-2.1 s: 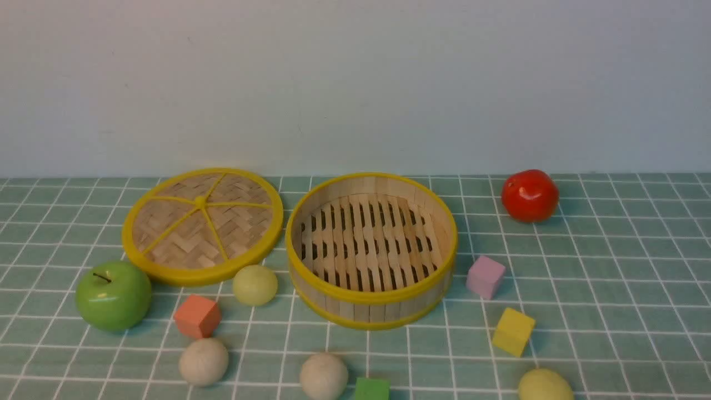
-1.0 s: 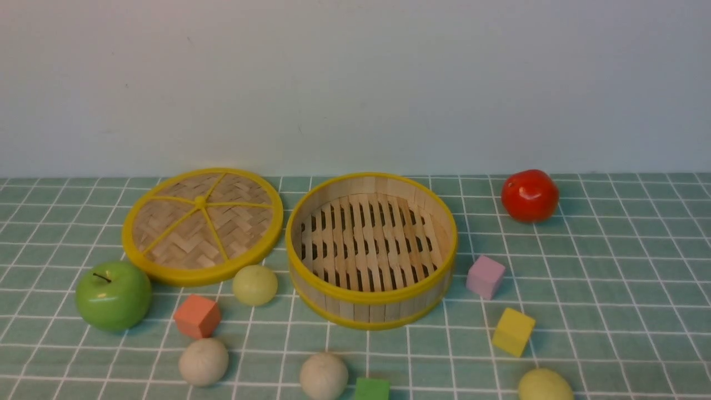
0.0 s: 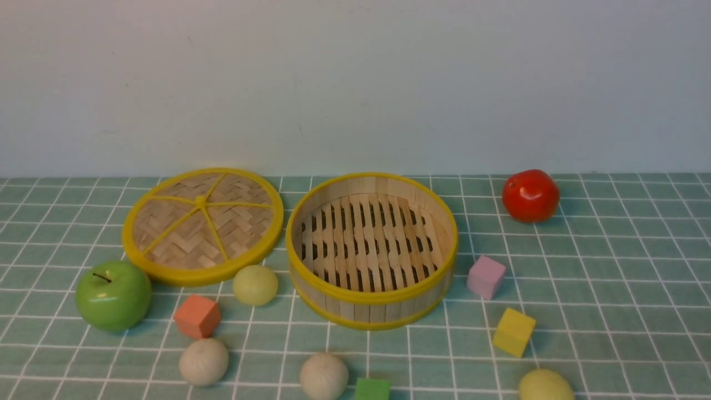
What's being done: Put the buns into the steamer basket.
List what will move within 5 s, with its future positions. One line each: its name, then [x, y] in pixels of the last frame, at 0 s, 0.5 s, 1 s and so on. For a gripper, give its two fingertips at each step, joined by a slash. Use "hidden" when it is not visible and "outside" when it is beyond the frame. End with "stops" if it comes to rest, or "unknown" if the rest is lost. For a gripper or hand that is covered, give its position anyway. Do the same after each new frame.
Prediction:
yellow bun: [545, 392] [545, 392] [545, 392] [545, 392] [545, 392] [546, 390] [512, 339] [423, 224] [403, 216] stops
robot's right gripper: outside outside [602, 321]/[623, 325] [550, 370]/[573, 364] [534, 370]/[558, 366] [537, 385]/[547, 384] [528, 297]/[529, 297] [414, 177]/[415, 177] [400, 208]/[403, 208] [387, 197]/[420, 197] [485, 83]/[489, 83]

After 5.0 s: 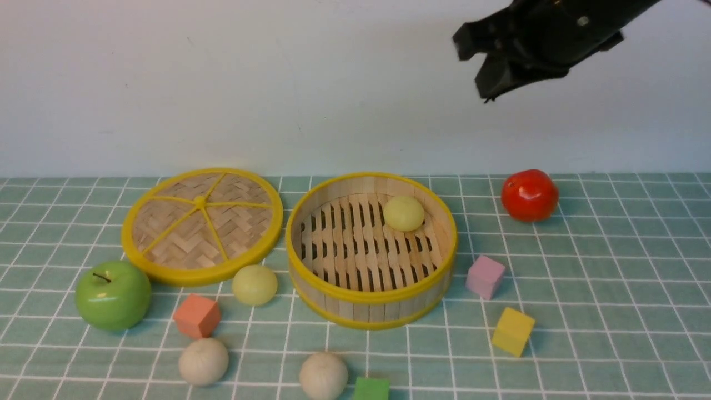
robot's right gripper: [485, 83]/[489, 83] [642, 115]/[642, 115] outside outside outside outside outside stops

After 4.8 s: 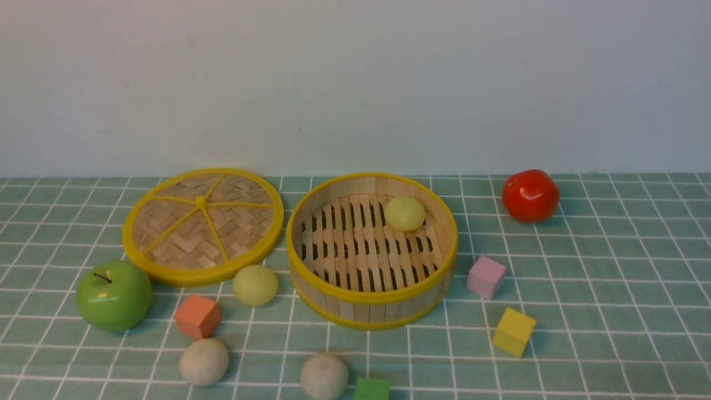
white bun: [203, 361] [203, 361] [203, 361] [203, 361] [206, 363] [217, 313] [228, 263] [286, 247] [337, 250] [336, 260] hidden
robot's left gripper: outside outside/[25, 210] [179, 340]/[204, 336] [186, 322]/[211, 321] [188, 353]/[212, 354] [196, 360]/[197, 360] [199, 279]/[199, 279] [295, 237]/[296, 237] [336, 248]/[337, 249] [313, 250]/[342, 255] [275, 276]/[308, 281]

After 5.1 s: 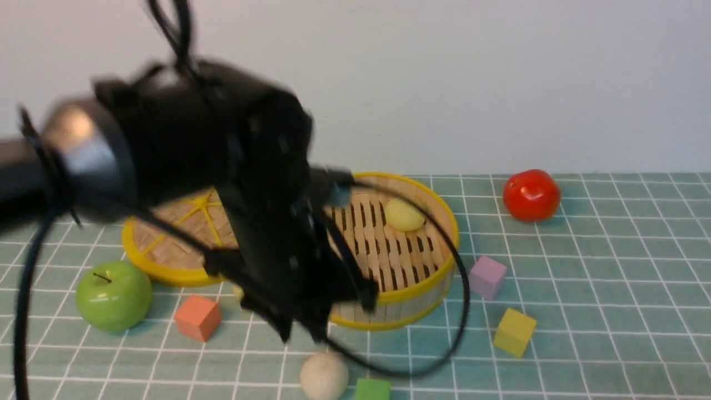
white bun: [323, 376] [324, 378] [326, 372] [351, 307] [397, 240] [402, 268] [400, 266] stops
robot's left gripper: [288, 324]/[318, 331] [307, 363]/[332, 369] [315, 369]/[335, 373] [333, 307]/[333, 307] [408, 222]/[408, 222] [406, 266]/[410, 266] [366, 219]/[396, 227] [208, 129]/[220, 129] [230, 252]/[246, 251] [246, 273]/[269, 271] [255, 266]/[256, 266]

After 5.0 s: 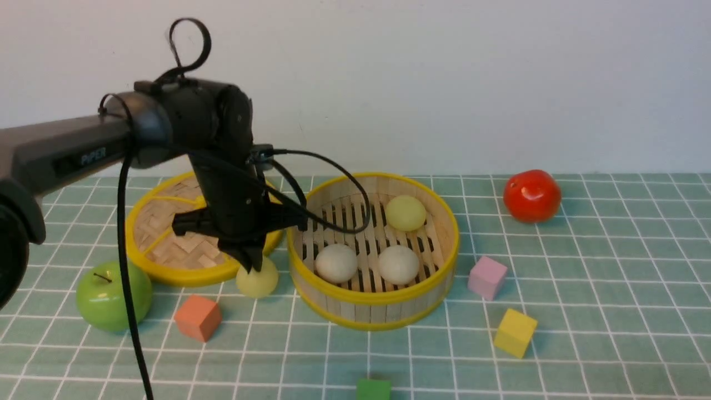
yellow bun: [257, 278] [321, 188] [334, 214] [335, 220] stops
robot's left gripper: [255, 266]/[256, 266] [300, 157]/[300, 157] [334, 210]/[339, 210] [294, 165]/[334, 163] [212, 114]/[220, 113] [93, 361]/[93, 361] outside outside outside outside outside

